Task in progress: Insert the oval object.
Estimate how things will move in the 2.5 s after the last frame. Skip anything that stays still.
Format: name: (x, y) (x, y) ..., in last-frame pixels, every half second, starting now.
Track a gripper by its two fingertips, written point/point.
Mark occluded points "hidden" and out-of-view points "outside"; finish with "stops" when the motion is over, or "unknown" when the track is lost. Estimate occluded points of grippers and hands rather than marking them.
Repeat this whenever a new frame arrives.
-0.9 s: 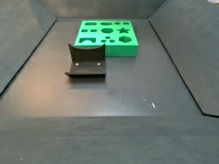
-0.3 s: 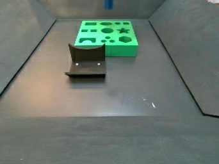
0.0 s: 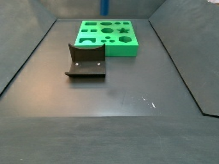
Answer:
blue oval peg: (105, 7) (103, 8) (105, 9) (106, 10) (106, 11) (106, 12)
robot gripper: outside outside (109, 4)/(103, 3) (109, 6)/(104, 4) (108, 7)/(106, 5) (107, 9)/(107, 7)

